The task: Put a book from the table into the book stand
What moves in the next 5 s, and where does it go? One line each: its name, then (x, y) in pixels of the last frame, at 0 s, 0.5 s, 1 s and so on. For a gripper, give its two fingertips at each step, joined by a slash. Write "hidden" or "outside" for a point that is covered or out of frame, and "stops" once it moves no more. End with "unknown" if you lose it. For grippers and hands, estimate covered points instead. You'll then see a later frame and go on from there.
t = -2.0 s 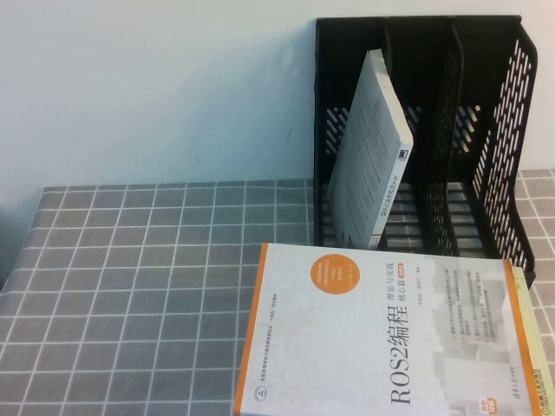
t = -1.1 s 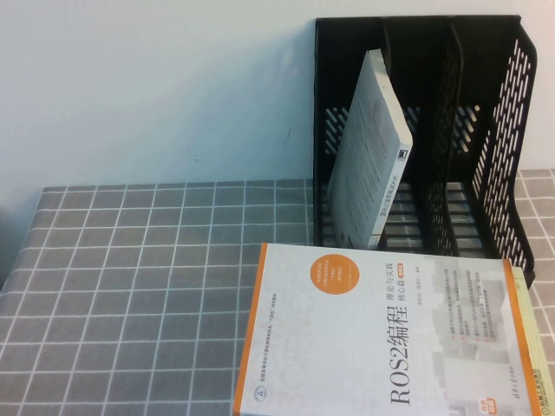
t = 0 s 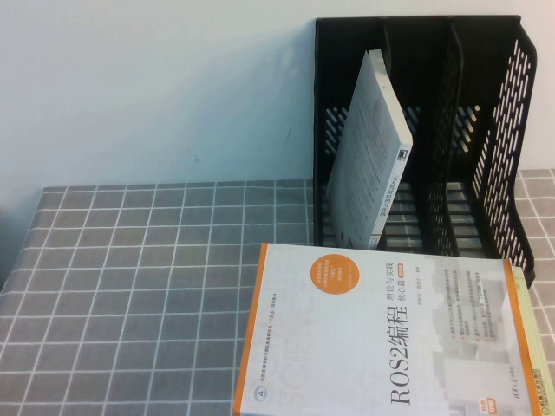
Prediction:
white and orange ROS2 book: (387, 335) (387, 335) (387, 335) (387, 335) (387, 335) (387, 335) (387, 335) (384, 334) (372, 333) (341, 330) (339, 330)
robot's left gripper: outside outside outside outside outside outside (148, 321)/(148, 321) (208, 317)/(209, 317) (228, 284)/(244, 271) (244, 294)/(260, 274) (163, 271)/(179, 244)
robot's right gripper: outside outside outside outside outside outside outside (553, 359)/(553, 359) (504, 357)/(504, 357) (471, 342)/(471, 342) (470, 341)/(470, 341)

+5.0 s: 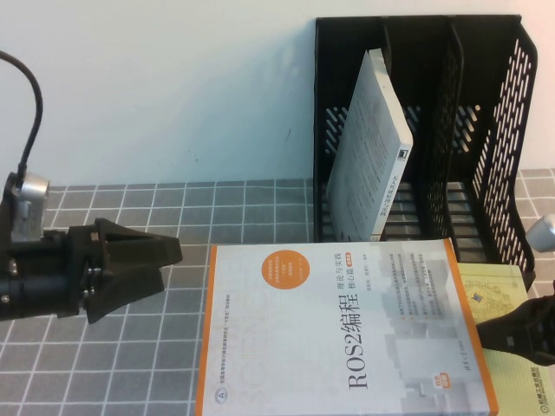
white and orange ROS2 book: (339, 330) (339, 330) (339, 330) (332, 312) (314, 268) (309, 173) (300, 28) (410, 45) (420, 66) (397, 78) (374, 90)
thin grey-white book: (369, 156) (369, 156) (369, 156) (369, 156) (369, 156) hidden (370, 156) (370, 156) (360, 156) (347, 157) (334, 157)
robot's left gripper: (163, 271)/(179, 244) (204, 316)/(219, 286) (240, 327)/(253, 299) (246, 319)/(251, 311) (236, 286)/(239, 281) (223, 144)/(226, 139) outside outside (344, 38)/(354, 34) (309, 51)/(318, 48) (340, 11)/(350, 7)
robot's right gripper: (470, 341)/(470, 341) (470, 340)/(470, 340) (471, 338)/(471, 338) (471, 338)/(471, 338) (506, 260)/(506, 260) outside outside outside outside outside outside

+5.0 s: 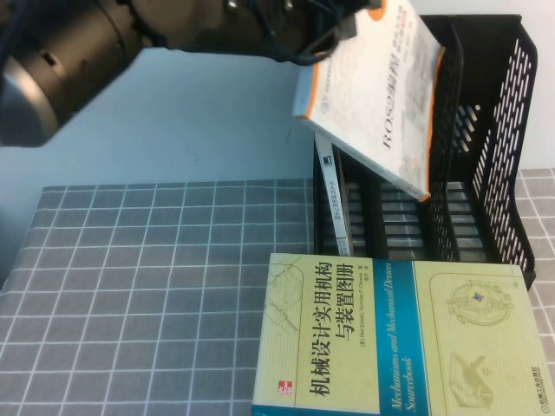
white and orange ROS2 book: (374, 90) (376, 110) (378, 130) (394, 141) (423, 151) (436, 150) stops
robot's left gripper: (340, 11)/(350, 7) (348, 62)/(358, 59) (347, 82)/(357, 79) (362, 98)/(373, 94) (367, 24)/(380, 22) outside (148, 81)/(148, 81) (173, 159)/(173, 159) (173, 159)/(173, 159) (106, 162)/(106, 162) outside

